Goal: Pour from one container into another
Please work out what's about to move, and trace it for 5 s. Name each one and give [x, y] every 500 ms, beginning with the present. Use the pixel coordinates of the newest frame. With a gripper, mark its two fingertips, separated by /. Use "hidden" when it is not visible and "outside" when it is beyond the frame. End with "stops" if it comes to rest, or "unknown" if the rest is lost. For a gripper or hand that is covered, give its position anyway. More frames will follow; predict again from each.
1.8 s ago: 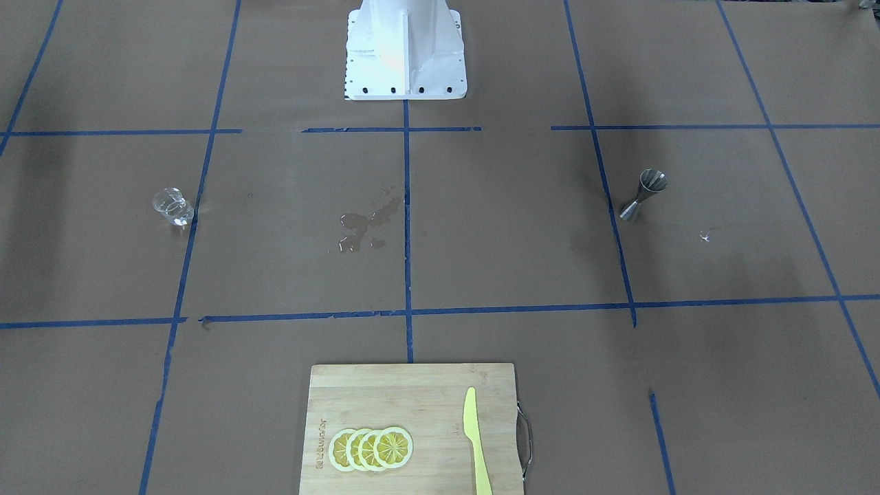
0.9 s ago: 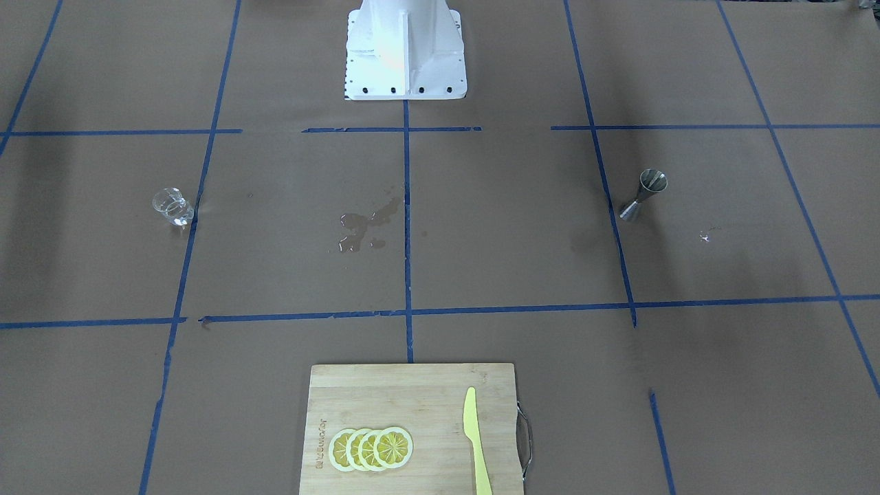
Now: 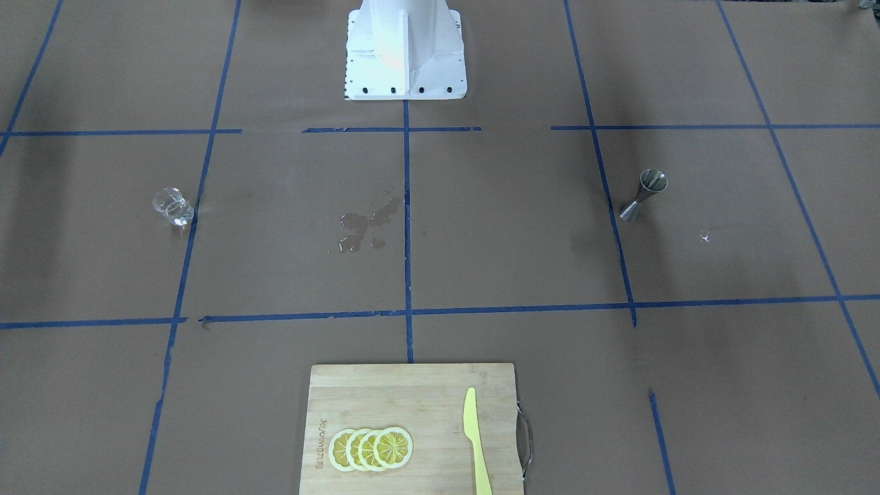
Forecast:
robot's left gripper: outside outside [845, 171]/[802, 153] [764, 159]/[723, 139] [713, 160]/[670, 146] [671, 160]/[629, 151] [677, 163]/[634, 158] [679, 174]/[636, 171] [675, 181]/[633, 178] [672, 184]/[630, 182] [661, 188]/[617, 186]

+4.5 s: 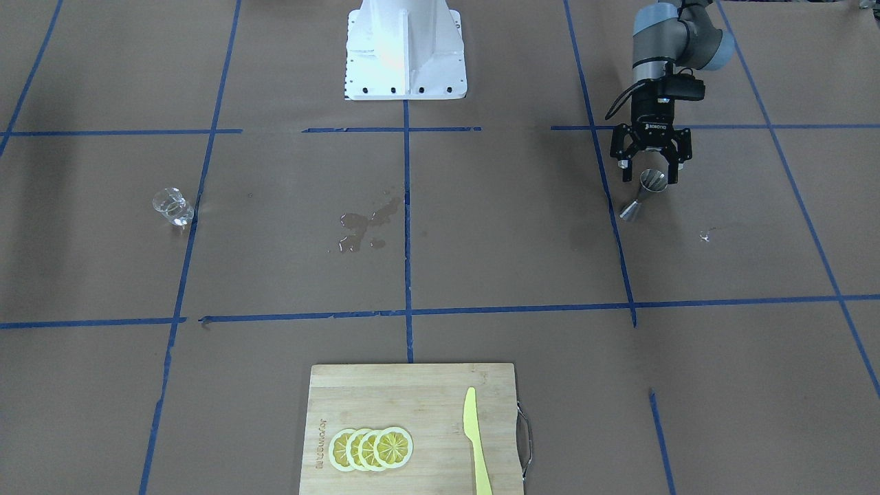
steel jigger: [643, 194] [643, 194] [643, 194] [643, 194] [643, 194] [643, 194] [645, 194] [650, 193] [645, 185] [638, 178] [630, 171]
robot's left gripper: [671, 185]/[629, 183] [660, 188]/[616, 186] [659, 192]/[615, 191] [655, 196]/[611, 195] [662, 200]/[617, 201] [666, 206]/[622, 208] [661, 211]/[620, 213] [656, 216]/[640, 216] [652, 212]/[643, 212] [658, 202]/[647, 201] [627, 198]/[616, 196]

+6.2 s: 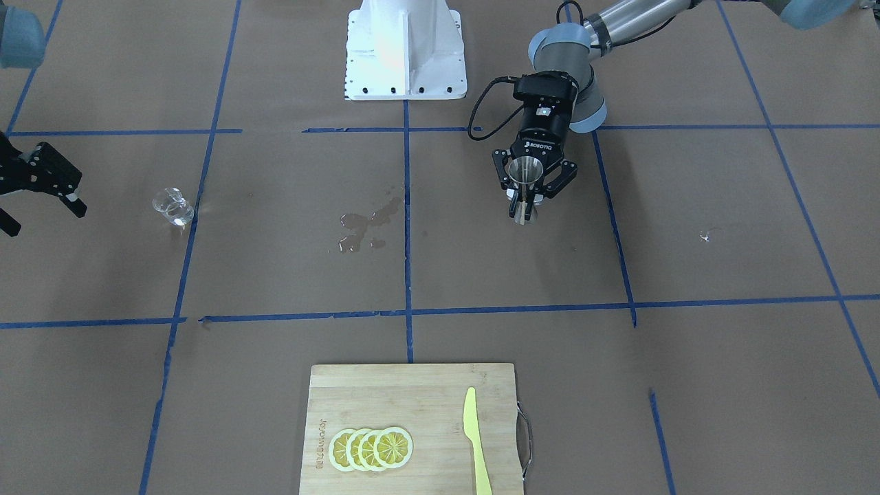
robot's left gripper: [528, 220]/[515, 218] [514, 221]/[501, 218] [514, 224]/[501, 221] [514, 225]/[502, 222] [514, 225]/[502, 222] [511, 224]/[499, 221] stops
robot's right gripper: [80, 215]/[18, 233] [135, 194]/[81, 209] [170, 173]/[118, 181] [180, 165]/[129, 169] [188, 173]/[139, 177] [202, 187]/[154, 190] [198, 194]/[150, 196] [198, 203]/[151, 204] [197, 208]/[150, 208] stops

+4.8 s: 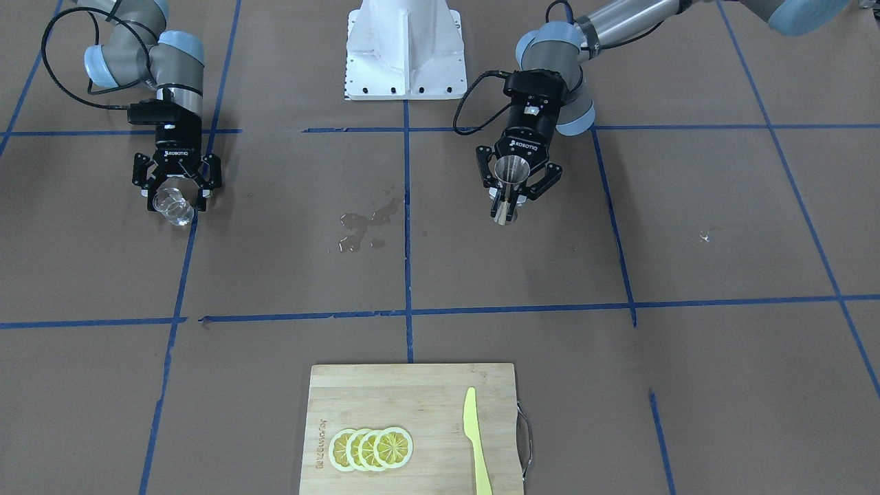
steel jigger: [507, 187] [507, 186] [507, 186] [507, 186] [507, 186] [506, 187] [493, 183] [471, 176] [450, 169] [434, 161] [424, 153]
small clear glass cup: [173, 208] [173, 208] [173, 208] [173, 208] [173, 208] [177, 199] [196, 184] [223, 167] [251, 150] [275, 135] [295, 120]
robot's left gripper: [509, 221]/[496, 218] [508, 220]/[496, 217] [508, 220]/[496, 217] [508, 220]/[496, 217] [508, 220]/[496, 217] [508, 220]/[495, 217] [503, 222]/[490, 219] [473, 220]/[462, 216] [440, 211]/[430, 205] [418, 189]/[410, 182] [408, 181]/[400, 174]
robot's right gripper: [200, 213]/[154, 213] [199, 216]/[153, 216] [197, 218]/[154, 218] [194, 221]/[155, 220] [188, 223]/[162, 223] [194, 217]/[166, 217] [214, 199]/[184, 201] [256, 182]/[224, 185] [278, 169]/[246, 173] [302, 154]/[269, 159] [320, 138]/[287, 143]

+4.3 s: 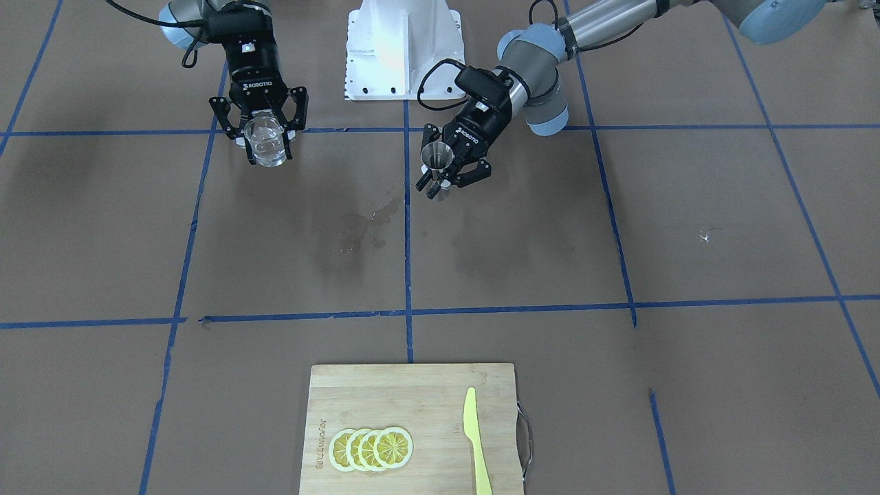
steel jigger: [439, 165] [429, 157] [417, 149] [403, 141] [396, 135] [392, 132] [388, 132] [386, 135] stops
small clear glass cup: [265, 142] [285, 127] [311, 110] [343, 92] [351, 86] [352, 86] [352, 86] [351, 86] [348, 84] stops
robot's left gripper: [427, 199]/[418, 193] [414, 186]/[406, 179] [399, 176]/[391, 168] [387, 167]/[381, 159] [382, 161]/[375, 154] [376, 157]/[370, 149] [373, 156]/[367, 148] [373, 160]/[366, 152] [369, 162]/[362, 155] stops
robot's right gripper: [287, 160]/[255, 165] [310, 148]/[278, 153] [341, 126]/[308, 132] [367, 109]/[335, 115] [374, 105]/[341, 109] [374, 104]/[342, 107] [371, 108]/[340, 109] [368, 108]/[337, 109] [369, 106]/[338, 106] [362, 104]/[332, 102] [360, 106]/[330, 103]

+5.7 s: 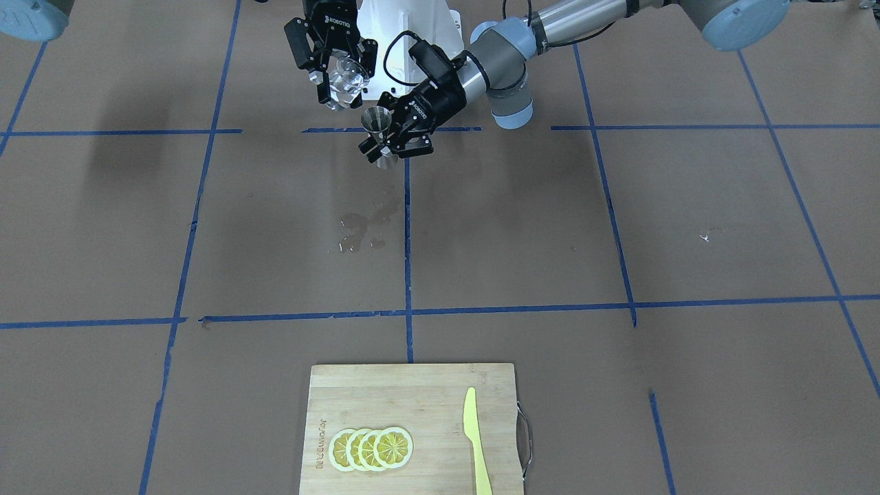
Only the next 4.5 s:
robot's right gripper: [357, 107]/[329, 103] [355, 105]/[328, 100] [352, 107]/[326, 101] [349, 105]/[324, 98] [343, 99]/[319, 91] stops

